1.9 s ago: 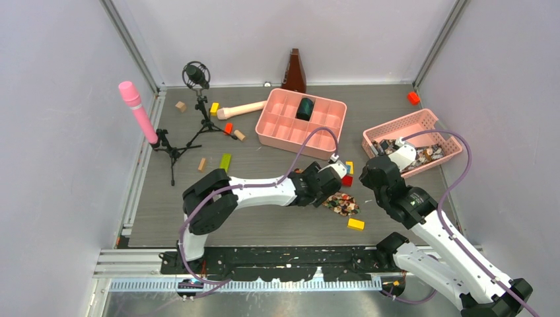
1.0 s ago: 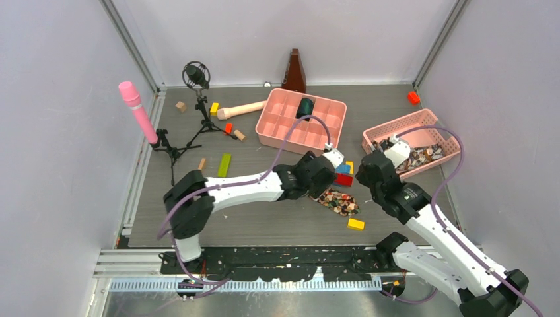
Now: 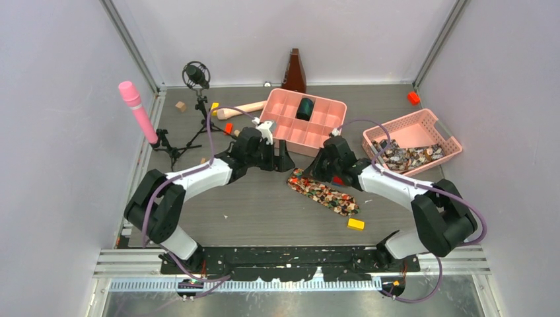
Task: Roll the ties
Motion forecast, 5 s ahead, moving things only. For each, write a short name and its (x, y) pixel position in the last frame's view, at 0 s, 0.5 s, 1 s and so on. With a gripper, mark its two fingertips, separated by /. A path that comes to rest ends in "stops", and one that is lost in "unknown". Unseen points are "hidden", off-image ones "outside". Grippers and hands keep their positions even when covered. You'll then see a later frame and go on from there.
floral patterned tie: (324, 193) (324, 193) (324, 193) (324, 193) (324, 193) (324, 194) (315, 193) (297, 185) (289, 183) stops
robot's left gripper: (277, 162)/(294, 164) (281, 170)/(296, 171) (284, 175)/(298, 176) (289, 178)/(302, 179) (294, 180)/(305, 180) (297, 180)/(305, 180) (287, 177)/(295, 179) (267, 169)/(276, 172) (258, 166)/(266, 171) (260, 166)/(270, 176) (264, 168)/(276, 180)
robot's right gripper: (305, 174)/(305, 174) (306, 179)/(307, 179) (306, 182)/(307, 182) (307, 182)/(307, 182) (307, 182)/(307, 182) (307, 182)/(307, 182) (309, 173)/(311, 174) (312, 174)/(314, 175) (313, 174)/(314, 175) (315, 172)/(317, 173) (318, 175)/(320, 176)

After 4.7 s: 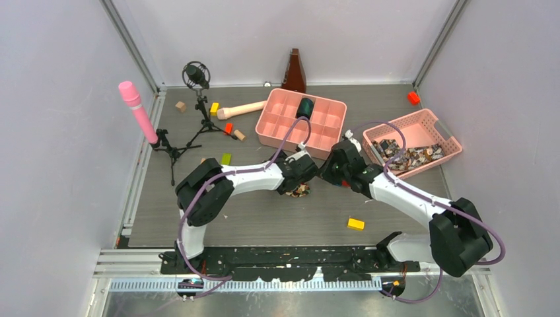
robot's left gripper: (263, 167)/(274, 179) (266, 168)/(278, 180) (268, 168)/(279, 181) (276, 174)/(285, 183) (282, 175)/(290, 183) (283, 163)/(296, 172) (254, 149)/(270, 150) (256, 155)/(270, 154) (257, 163)/(271, 161) (258, 170)/(271, 167) (262, 173)/(275, 171)
robot's right gripper: (317, 174)/(319, 175) (318, 174)/(320, 176) (318, 175)/(321, 176) (328, 170)/(331, 172) (334, 169)/(336, 170) (335, 168)/(338, 169) (307, 164)/(309, 165) (278, 166)/(279, 166) (277, 170)/(278, 171) (277, 175)/(278, 175) (282, 181)/(283, 182)

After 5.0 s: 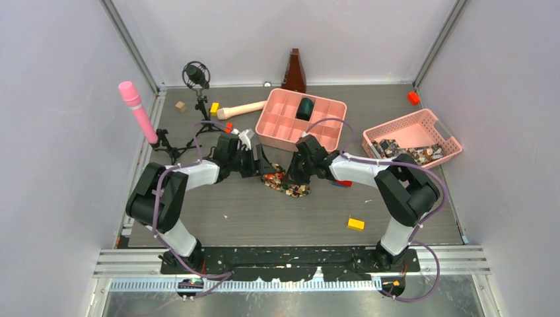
robot's left gripper: (263, 173)/(275, 171) (268, 177)/(278, 175) (269, 178)/(280, 176) (264, 175)/(279, 173) (264, 171)/(279, 168) (266, 171)/(281, 168) (269, 174)/(282, 172) (270, 178)/(283, 176) (274, 182)/(285, 180) (276, 182)/(283, 180) (270, 178)/(279, 180)
robot's right gripper: (283, 182)/(284, 182) (285, 182)/(286, 183) (283, 177)/(283, 177) (280, 173)/(280, 174) (279, 175)/(280, 175) (280, 177)/(281, 177) (284, 180)/(285, 180) (286, 181)/(287, 181) (287, 181)/(287, 181) (289, 181)/(291, 182) (300, 172)/(302, 173)

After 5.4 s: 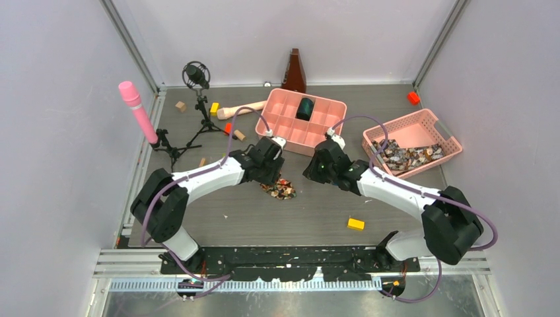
robot's left gripper: (264, 177)/(274, 181) (259, 177)/(267, 184) (257, 177)/(270, 189) (262, 179)/(275, 192) (265, 181)/(277, 194) (269, 186)/(281, 200) (271, 186)/(284, 200) (273, 181)/(288, 195) (250, 159)/(271, 162) (250, 170)/(268, 169) (254, 173)/(270, 173)
robot's right gripper: (305, 174)/(307, 174) (314, 171)/(317, 172) (317, 171)/(320, 172) (317, 172)/(320, 174) (317, 173)/(320, 174) (317, 173)/(320, 175) (317, 173)/(320, 175) (315, 175)/(318, 176) (286, 169)/(288, 170) (273, 179)/(273, 179) (276, 185)/(277, 185)

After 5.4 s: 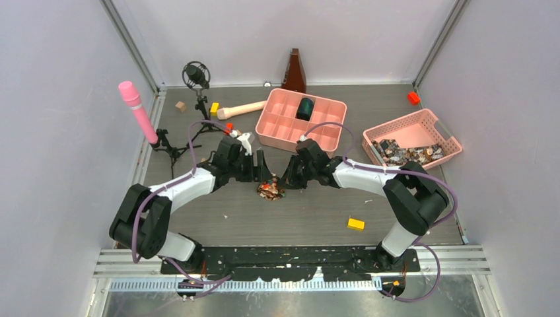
robot's left gripper: (256, 176)/(271, 176) (257, 182)/(273, 182) (260, 188)/(274, 186) (262, 189)/(274, 187) (263, 188)/(274, 187) (265, 188)/(275, 187) (266, 188)/(276, 187) (263, 187)/(274, 186) (257, 185)/(272, 182) (250, 184)/(266, 180) (250, 186)/(265, 183)

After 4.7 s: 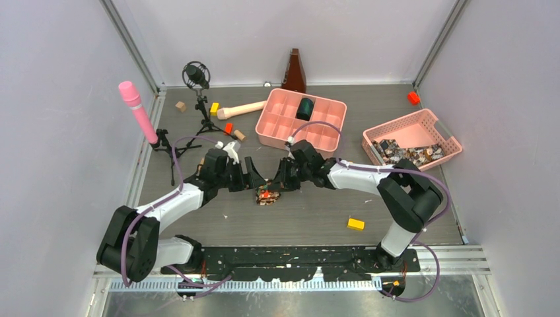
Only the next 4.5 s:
robot's right gripper: (269, 189)/(271, 190) (275, 181)/(286, 184) (273, 184)/(287, 190) (271, 186)/(286, 192) (268, 184)/(282, 193) (267, 185)/(279, 194) (266, 185)/(276, 194) stops

